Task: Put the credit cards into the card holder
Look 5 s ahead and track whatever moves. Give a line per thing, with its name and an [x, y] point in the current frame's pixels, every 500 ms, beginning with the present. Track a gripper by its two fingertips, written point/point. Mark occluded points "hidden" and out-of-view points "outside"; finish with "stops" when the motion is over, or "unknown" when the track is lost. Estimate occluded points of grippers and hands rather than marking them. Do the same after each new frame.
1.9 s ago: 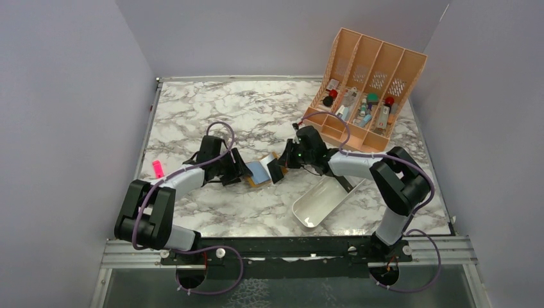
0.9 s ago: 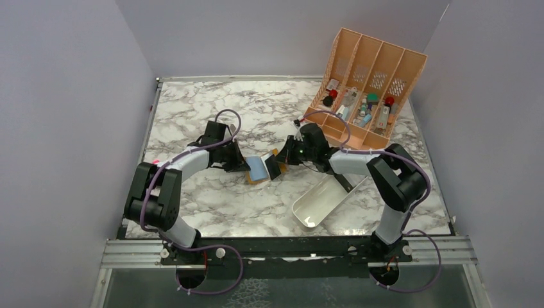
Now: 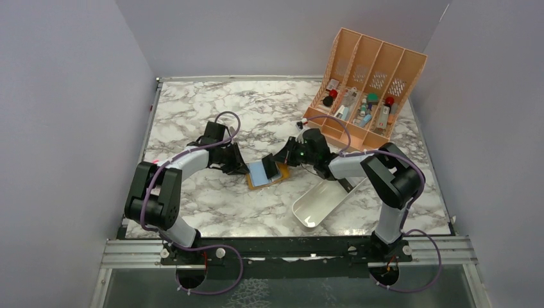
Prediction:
black credit card: [270, 166] [273, 168] [272, 169] [271, 170] [271, 170] [270, 171] [271, 172] [270, 173] [269, 174] [267, 176] [264, 176]
robot's right gripper: [272, 158]/[272, 158] [276, 160]/[276, 160] [275, 162]/[275, 162] [274, 163]/[274, 163] [273, 163]/[273, 163] [273, 164]/[273, 164] [275, 166]/[275, 166] [273, 166]/[273, 166] [272, 168]/[272, 168] [270, 167]/[276, 168] [264, 171]/[271, 171]

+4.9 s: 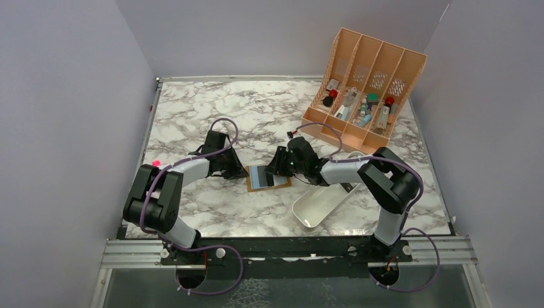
black credit card: [265, 176] [261, 177] [260, 177] [260, 177] [259, 177] [259, 177] [265, 177] [273, 177] [277, 176] stops
robot's left gripper: [246, 174]/[247, 174] [247, 174]/[248, 174] [244, 171]/[249, 169] [246, 165]/[253, 162] [250, 171]/[258, 167] [252, 170]/[260, 166] [261, 171]/[269, 167] [268, 169]/[276, 166] [275, 169]/[283, 166] [272, 165]/[281, 163] [263, 162]/[273, 160]
robot's right gripper: [266, 169]/[272, 170] [261, 171]/[266, 172] [264, 173]/[269, 173] [268, 170]/[270, 170] [267, 173]/[268, 173] [267, 173]/[268, 173] [269, 173]/[271, 172] [279, 165]/[282, 164] [306, 157]/[312, 155] [328, 166]/[341, 161] [333, 168]/[345, 159]

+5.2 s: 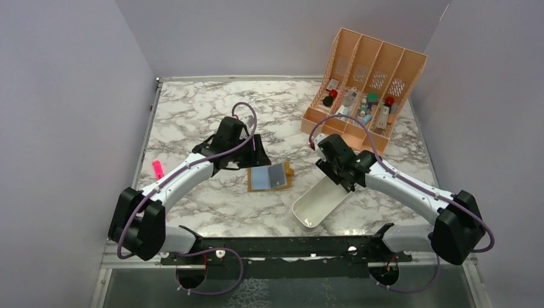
black credit card: hidden hidden hidden hidden hidden hidden [297, 154] [289, 155] [281, 157] [272, 163] [268, 168]
robot's left gripper: [260, 164]/[270, 162] [255, 163]/[266, 162] [252, 162]/[263, 161] [252, 162]/[263, 161] [252, 162]/[263, 161] [266, 161]/[275, 160] [275, 151]/[280, 150] [277, 151]/[280, 150] [279, 151]/[279, 151] [268, 158]/[268, 158] [258, 165]/[258, 165]
robot's right gripper: [337, 173]/[347, 163] [340, 179]/[349, 168] [344, 175]/[349, 168] [347, 170]/[349, 167] [343, 164]/[344, 163] [325, 149]/[325, 149] [298, 149]/[298, 149] [291, 148]/[291, 148] [288, 150]/[290, 151] [289, 143]/[297, 142] [284, 160]/[293, 158]

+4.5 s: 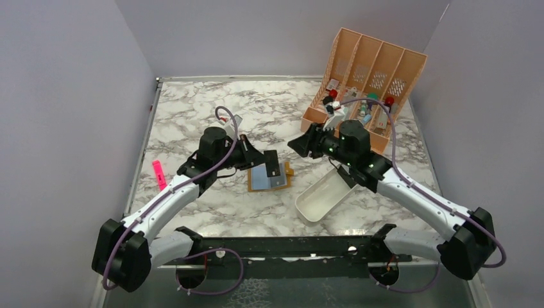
black credit card: [272, 163] [268, 168] [265, 173] [264, 176] stops
robot's left gripper: [268, 158]/[268, 158] [258, 165]/[258, 165] [260, 167]/[260, 167] [260, 172]/[260, 172] stops
robot's right gripper: [289, 143]/[297, 142] [284, 160]/[293, 158] [286, 169]/[292, 167] stops

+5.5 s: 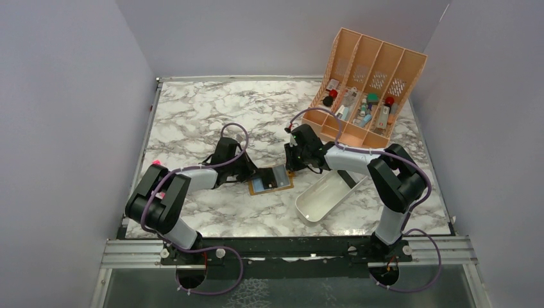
robot's left gripper: [263, 174]/[263, 174] [262, 177]/[262, 177] [264, 176]/[264, 176] [265, 176]/[265, 176] [265, 176]/[265, 176] [265, 178]/[269, 176] [263, 179]/[265, 178] [264, 181]/[266, 181] [265, 181]/[271, 179] [265, 183]/[271, 181] [268, 182]/[277, 179]

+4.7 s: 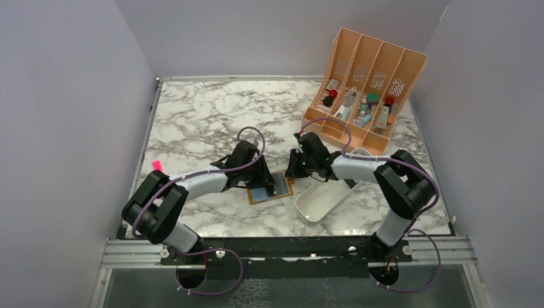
black credit card: [269, 185] [269, 181] [269, 178] [270, 180] [271, 180] [277, 182] stops
robot's left gripper: [267, 184]/[274, 182] [269, 180]/[278, 178] [268, 172]/[278, 170] [264, 177]/[276, 174] [267, 180]/[279, 176] [272, 183]/[284, 179] [274, 181]/[286, 177] [274, 181]/[286, 176] [271, 179]/[284, 176] [266, 172]/[285, 170] [254, 171]/[276, 173]
robot's right gripper: [286, 175]/[288, 175] [286, 175]/[287, 175] [285, 172]/[289, 173] [287, 173]/[293, 173] [285, 179]/[291, 179] [286, 180]/[290, 180] [285, 180]/[289, 180] [286, 179]/[290, 179] [294, 163]/[305, 161] [323, 157]/[335, 151] [340, 162]/[351, 154]

